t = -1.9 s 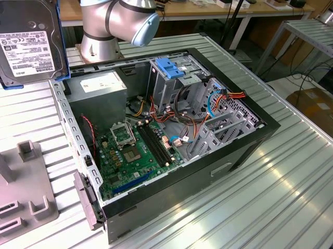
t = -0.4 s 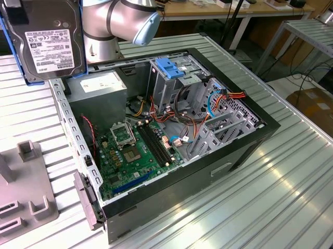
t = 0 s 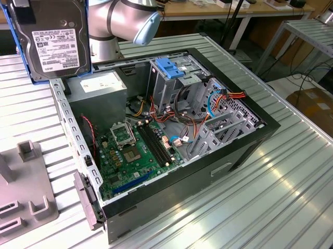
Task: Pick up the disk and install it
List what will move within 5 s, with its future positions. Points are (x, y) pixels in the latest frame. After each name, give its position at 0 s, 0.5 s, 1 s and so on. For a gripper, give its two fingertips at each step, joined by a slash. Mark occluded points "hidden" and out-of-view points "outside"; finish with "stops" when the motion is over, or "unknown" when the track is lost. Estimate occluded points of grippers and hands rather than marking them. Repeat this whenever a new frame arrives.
hard disk in blue caddy: (51, 34) (58, 33) (65, 32) (71, 32) (76, 32) (81, 31) (85, 31) (89, 35) (95, 38) (104, 41) (113, 43)
gripper: (27, 16)/(30, 25) (34, 16)/(37, 25) (41, 15)/(45, 24) (48, 15)/(52, 23) (54, 15)/(59, 23) (61, 14)/(65, 22) (63, 14)/(68, 23) (66, 16)/(71, 24) (71, 21)/(76, 30) (78, 24)/(84, 33) (99, 24)/(105, 33)

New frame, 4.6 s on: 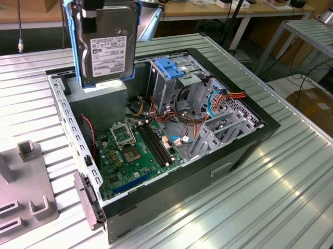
hard disk in blue caddy: (106, 42) (115, 43) (124, 44) (133, 46) (141, 45) (142, 45) (142, 46) (143, 46) (144, 47) stops
gripper: (83, 24)/(88, 33) (100, 25)/(106, 33) (106, 29)/(112, 37) (116, 30)/(123, 39) (125, 30)/(132, 39) (125, 30)/(132, 39) (125, 31)/(132, 39) (125, 31)/(132, 39) (126, 32)/(133, 40) stops

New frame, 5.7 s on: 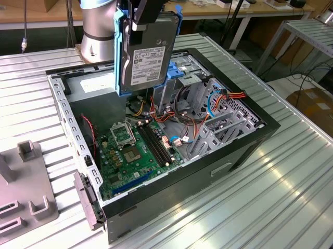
hard disk in blue caddy: (147, 51) (147, 52) (148, 53) (149, 54) (150, 55) (151, 56) (152, 57) (155, 60) (158, 63) (160, 65) (163, 66)
gripper: (129, 35)/(136, 44) (129, 36)/(137, 45) (130, 37)/(138, 46) (131, 38)/(139, 47) (132, 39)/(140, 48) (133, 40)/(141, 49) (134, 41)/(142, 50) (137, 44)/(145, 54) (140, 47)/(148, 57) (142, 49)/(150, 59) (145, 50)/(154, 60)

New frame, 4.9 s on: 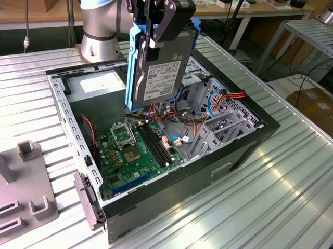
hard disk in blue caddy: (162, 66) (166, 67) (170, 68) (174, 69) (177, 69) (180, 70) (184, 71) (188, 71) (192, 72) (197, 73) (201, 73)
gripper: (144, 50)/(153, 60) (149, 51)/(158, 61) (153, 51)/(161, 61) (156, 52)/(165, 62) (160, 52)/(169, 62) (164, 53)/(173, 63) (168, 53)/(177, 63) (172, 54)/(182, 65) (178, 55)/(187, 65) (182, 55)/(191, 65) (186, 56)/(195, 66)

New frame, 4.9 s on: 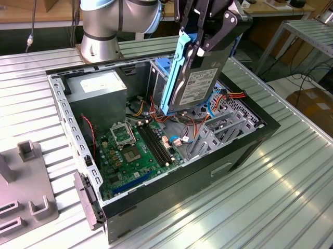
hard disk in blue caddy: (200, 73) (204, 75) (208, 76) (211, 77) (215, 77) (218, 77) (222, 77) (226, 77) (229, 79) (232, 81) (236, 84)
gripper: (185, 56)/(195, 66) (189, 57)/(199, 67) (194, 59)/(204, 69) (197, 59)/(207, 69) (200, 61)/(210, 71) (203, 61)/(213, 71) (208, 61)/(218, 71) (213, 61)/(223, 70) (218, 60)/(228, 70) (222, 62)/(232, 71) (225, 67)/(235, 76)

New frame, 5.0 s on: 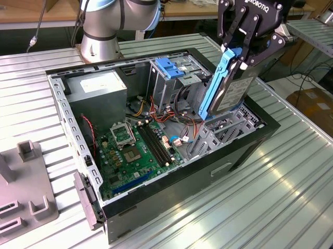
hard disk in blue caddy: (236, 84) (236, 84) (236, 84) (237, 84) (238, 84) (239, 84) (240, 84) (240, 85) (241, 87) stops
gripper: (225, 67)/(235, 76) (226, 68)/(235, 78) (226, 68)/(235, 78) (226, 68)/(236, 78) (228, 68)/(238, 77) (230, 67)/(240, 77) (230, 67)/(240, 77) (229, 70)/(239, 79) (232, 72)/(242, 81) (233, 74)/(243, 83) (234, 74)/(244, 83)

